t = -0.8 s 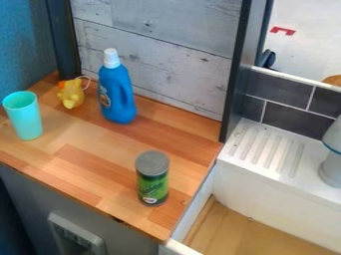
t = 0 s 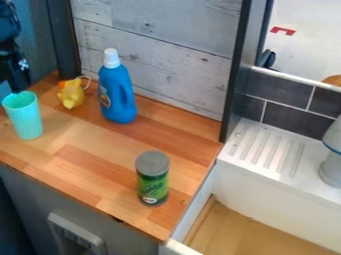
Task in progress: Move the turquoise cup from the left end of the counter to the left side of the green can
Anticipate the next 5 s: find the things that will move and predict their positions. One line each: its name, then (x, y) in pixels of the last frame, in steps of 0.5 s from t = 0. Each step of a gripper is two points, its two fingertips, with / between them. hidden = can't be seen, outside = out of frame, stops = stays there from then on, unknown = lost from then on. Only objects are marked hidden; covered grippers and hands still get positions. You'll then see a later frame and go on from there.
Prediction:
turquoise cup: (23, 116) (23, 116) (23, 116) (23, 116) (23, 116) (27, 111) (34, 103) (67, 133) (80, 166) (85, 162) (87, 163)
black robot gripper: (20, 91)/(0, 83) (26, 100)/(4, 92) (33, 110)/(9, 102) (39, 118)/(14, 108) (39, 123)/(22, 114) (37, 118)/(29, 112) (40, 106)/(34, 102) (71, 138)/(65, 133) (85, 174)/(79, 167) (89, 165)/(82, 158) (83, 127)/(69, 117)

